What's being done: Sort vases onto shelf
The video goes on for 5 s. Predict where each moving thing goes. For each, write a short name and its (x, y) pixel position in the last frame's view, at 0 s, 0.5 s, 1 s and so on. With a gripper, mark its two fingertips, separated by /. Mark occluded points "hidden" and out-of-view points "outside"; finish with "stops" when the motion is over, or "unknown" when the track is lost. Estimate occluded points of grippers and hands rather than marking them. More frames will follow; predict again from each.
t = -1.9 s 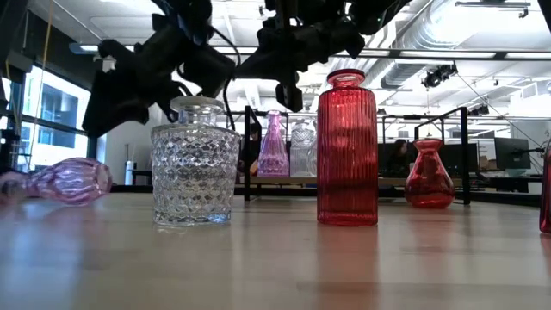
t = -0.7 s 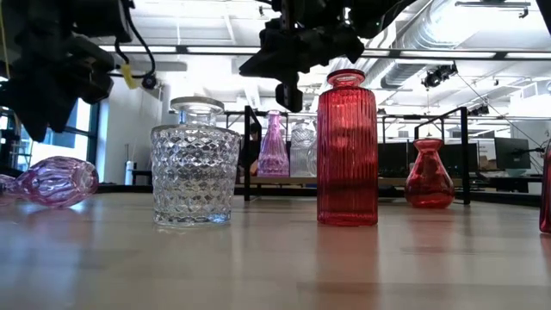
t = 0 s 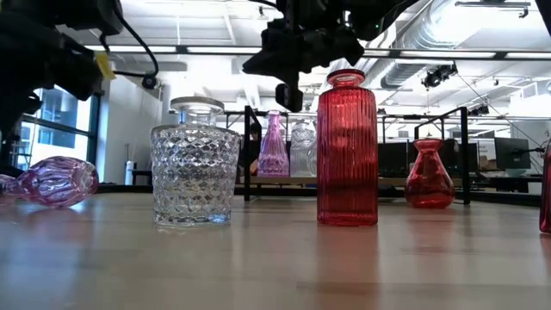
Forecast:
pink textured glass vase: (48, 182) (48, 182) (48, 182) (48, 182) (63, 182) (69, 183) (79, 183) (81, 183) (84, 183) (94, 183) (95, 183)
robot's left gripper: outside outside outside outside (25, 177)/(13, 179) (38, 179)/(30, 179) (63, 177)/(61, 173) (64, 169)/(66, 162) (60, 187)/(66, 178) (75, 177)/(81, 163) (79, 180)/(85, 168)
robot's right gripper: (247, 67)/(247, 67) (249, 68)/(249, 68) (252, 69)/(252, 69) (253, 69)/(253, 69) (254, 68)/(254, 68) (254, 66)/(254, 66) (254, 64)/(254, 64) (259, 50)/(259, 50) (261, 35)/(261, 35) stops

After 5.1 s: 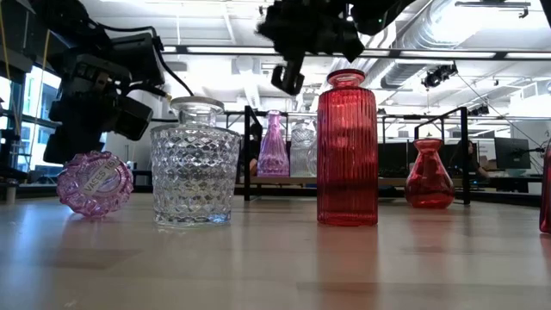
pink textured glass vase: (95, 183) (95, 183) (98, 183) (109, 183) (121, 183) (137, 183) (167, 171) (203, 158) (233, 150) (253, 142) (274, 134)
robot's left gripper: (78, 180)/(85, 168) (88, 188)/(97, 168) (92, 184)/(100, 166) (86, 192)/(90, 184) (101, 184)/(101, 183) (110, 175)/(110, 175) (144, 143)/(144, 143) (176, 130)/(176, 130) (239, 110)/(239, 110) (267, 108)/(267, 108) (263, 106)/(263, 106)
robot's right gripper: (262, 25)/(262, 25) (253, 2)/(253, 2) outside outside outside outside outside outside (347, 46)/(347, 46) (365, 59)/(365, 59) (337, 71)/(337, 71)

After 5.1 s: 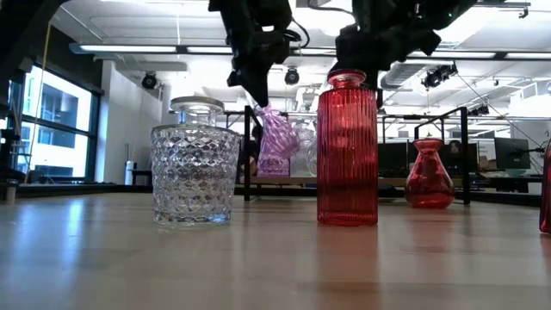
pink textured glass vase: (278, 133) (279, 133) (279, 133) (278, 137) (276, 145) (274, 147) (272, 145) (271, 144) (271, 144) (272, 145) (274, 148)
robot's left gripper: (263, 106)/(263, 106) (264, 105)/(264, 105) (264, 105)/(264, 105) (263, 108)/(263, 108) (264, 122)/(264, 122) (262, 122)/(262, 122) (259, 114)/(259, 114) (260, 116)/(260, 116) (263, 115)/(263, 115) (265, 115)/(265, 115) (272, 125)/(273, 125)
robot's right gripper: (330, 77)/(330, 77) (310, 90)/(310, 90) (296, 115)/(296, 115) (296, 128)/(296, 128) (288, 135)/(288, 135) (276, 128)/(276, 128) (282, 133)/(282, 133) (282, 144)/(282, 144) stops

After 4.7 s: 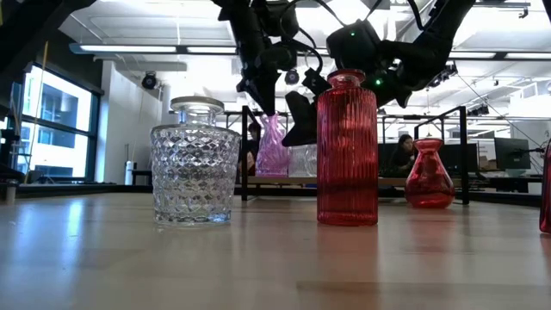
robot's left gripper: (270, 115)/(271, 115) (272, 127)/(273, 127) (271, 123)/(272, 123) (270, 123)/(271, 123) (274, 120)/(275, 120) (285, 103)/(286, 103) (291, 87)/(293, 86) (274, 36)/(275, 35) outside outside outside
robot's right gripper: (283, 144)/(283, 144) (283, 145)/(283, 145) (282, 145)/(282, 145) (282, 145)/(282, 145) (283, 146)/(283, 146) (283, 147)/(283, 147) (285, 151)/(285, 151) (273, 147)/(273, 147) (293, 147)/(293, 147) (299, 143)/(299, 143) (293, 151)/(293, 151)

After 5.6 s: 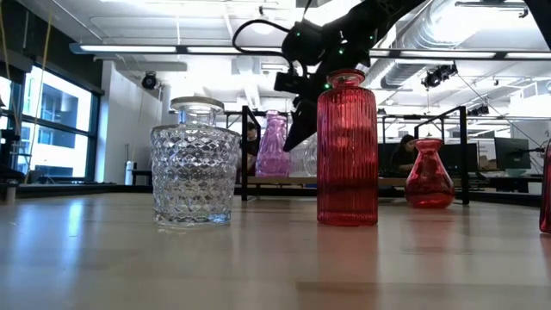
robot's left gripper: outside outside outside outside outside outside (163, 31)/(165, 29) (164, 24)/(166, 21) (169, 31)/(171, 28) stops
robot's right gripper: (285, 151)/(285, 151) (281, 149)/(281, 149) (287, 151)/(287, 151) (284, 149)/(284, 149) (266, 117)/(266, 117) (267, 13)/(267, 13) (348, 92)/(348, 92) (374, 144)/(374, 144) (355, 162)/(355, 162) (343, 159)/(343, 159) (331, 155)/(331, 155)

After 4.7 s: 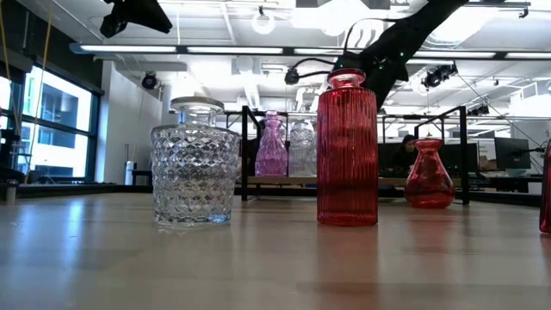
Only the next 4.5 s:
clear bulbous glass vase: (322, 149) (314, 149) (307, 149) stops
red bulbous glass vase: (429, 175) (429, 175) (429, 175) (429, 175) (429, 175) (429, 175) (435, 175) (432, 173) (399, 153) hidden
robot's left gripper: (170, 32)/(172, 29) (170, 32)/(172, 30) (170, 32)/(172, 29) (169, 29)/(170, 26) (166, 28)/(167, 25) (160, 31)/(161, 29) (157, 33)/(158, 31) (157, 34)/(158, 31) (157, 34)/(158, 31) (163, 28)/(164, 26)
robot's right gripper: (335, 156)/(335, 156) (326, 152)/(326, 152) (320, 149)/(320, 149) (328, 146)/(328, 146) (358, 75)/(358, 75) (409, 111)/(411, 117) (425, 148)/(426, 154) (434, 162)/(434, 166) (399, 134)/(399, 134) (363, 123)/(364, 123)

